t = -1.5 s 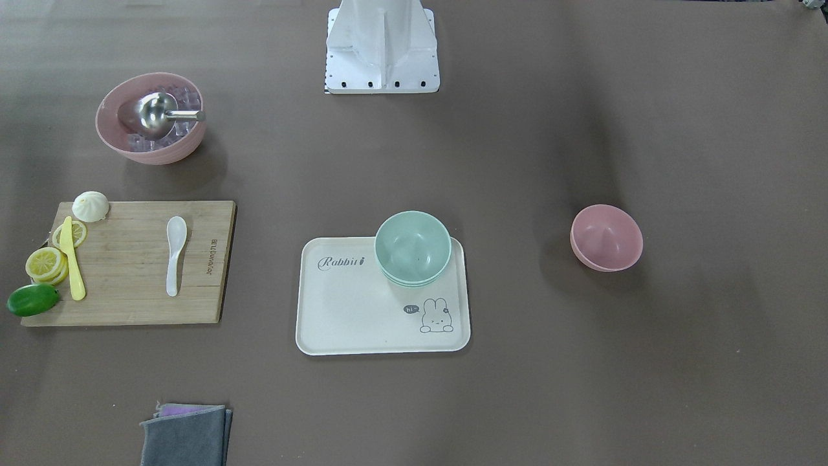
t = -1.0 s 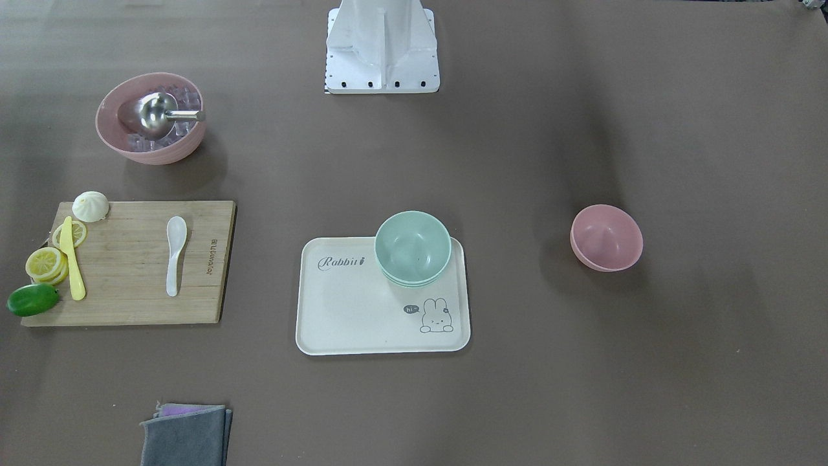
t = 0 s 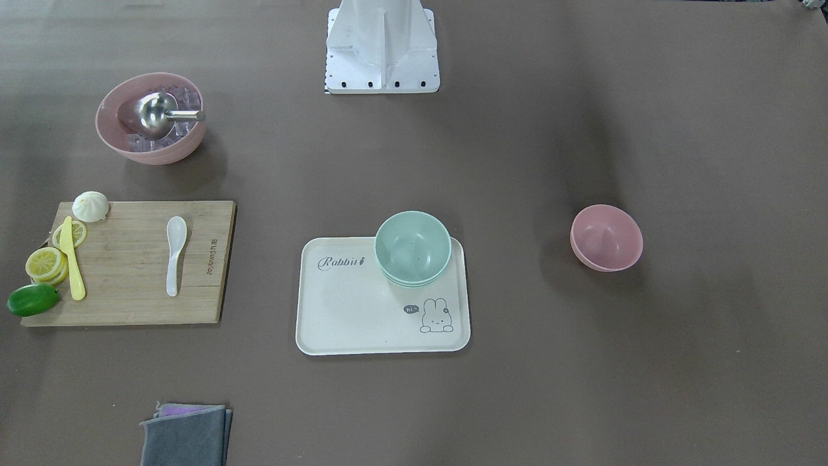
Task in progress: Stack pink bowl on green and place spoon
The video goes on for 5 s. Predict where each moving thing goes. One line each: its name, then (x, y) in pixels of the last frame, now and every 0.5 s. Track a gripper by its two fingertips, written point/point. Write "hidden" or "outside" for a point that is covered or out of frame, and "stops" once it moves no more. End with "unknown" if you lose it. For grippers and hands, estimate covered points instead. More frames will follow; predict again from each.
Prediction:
small pink bowl: (607, 238) (607, 238) (607, 238) (607, 238) (607, 238) (607, 238) (607, 238) (607, 238) (608, 236) (613, 230) (618, 223)
robot's left gripper: outside outside outside outside outside outside (797, 223)/(753, 220) (692, 244)/(651, 243) (658, 247)/(621, 246) (637, 239)/(618, 238) (637, 227)/(636, 227)

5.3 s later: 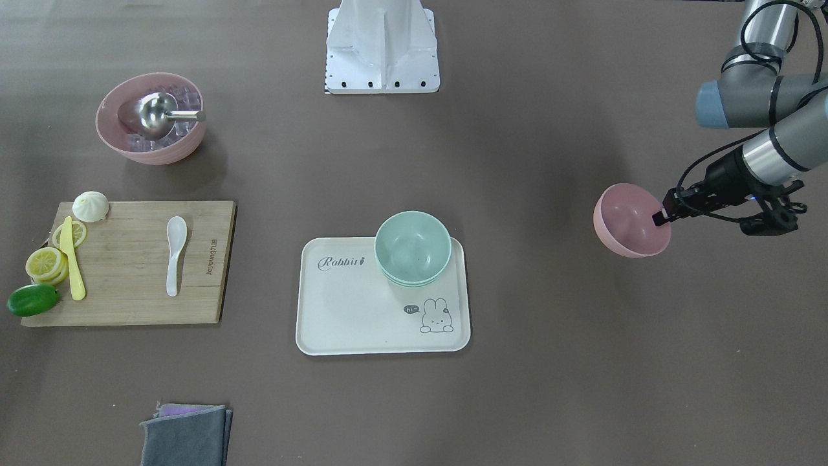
small pink bowl: (631, 220) (611, 236) (592, 253) (579, 258) (571, 260) (566, 260) (560, 259) (547, 257) (461, 241) (430, 238) (422, 240)
robot's left gripper: (655, 223)/(653, 223) (646, 236)/(644, 236) (619, 248)/(617, 248) (599, 255)/(598, 256) (597, 256)/(596, 256) (597, 256)/(596, 256) (597, 256)/(596, 256) (572, 253)/(571, 253) (469, 234)/(467, 235) (449, 226)/(447, 226) (449, 231)/(447, 231)
robot's right gripper: outside outside (118, 234)/(61, 237) (176, 261)/(130, 268) (200, 263)/(161, 269) (194, 267)/(163, 272) (189, 270)/(181, 271) (188, 272)/(179, 274) (178, 279)/(169, 281) stops

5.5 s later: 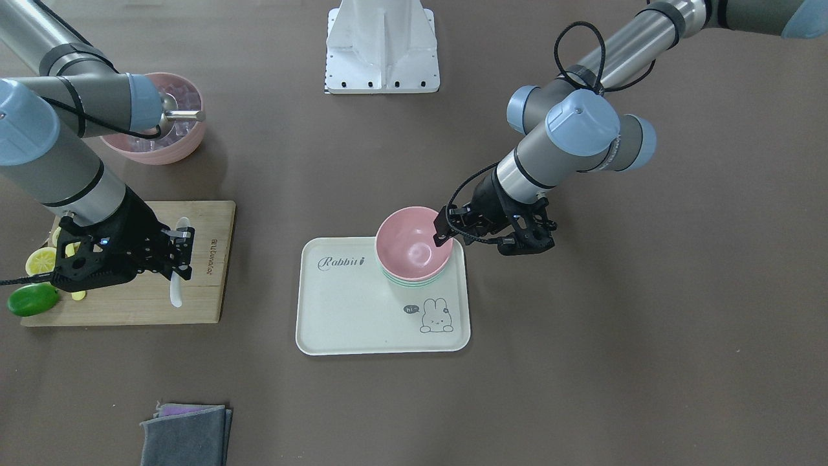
white spoon: (179, 260) (274, 235) (346, 224) (370, 239) (394, 255) (404, 261) stops
robot's left gripper: (464, 241)/(439, 242) (522, 252)/(482, 254) (613, 265)/(576, 267) (625, 266)/(588, 268) (633, 270)/(597, 271) (763, 292)/(722, 293) outside outside outside outside outside
robot's right gripper: (193, 278)/(184, 279) (272, 258)/(262, 259) (379, 241)/(370, 242) (409, 266)/(400, 266) (425, 261)/(382, 265) (323, 287)/(271, 293) (84, 286)/(19, 299) outside outside outside outside

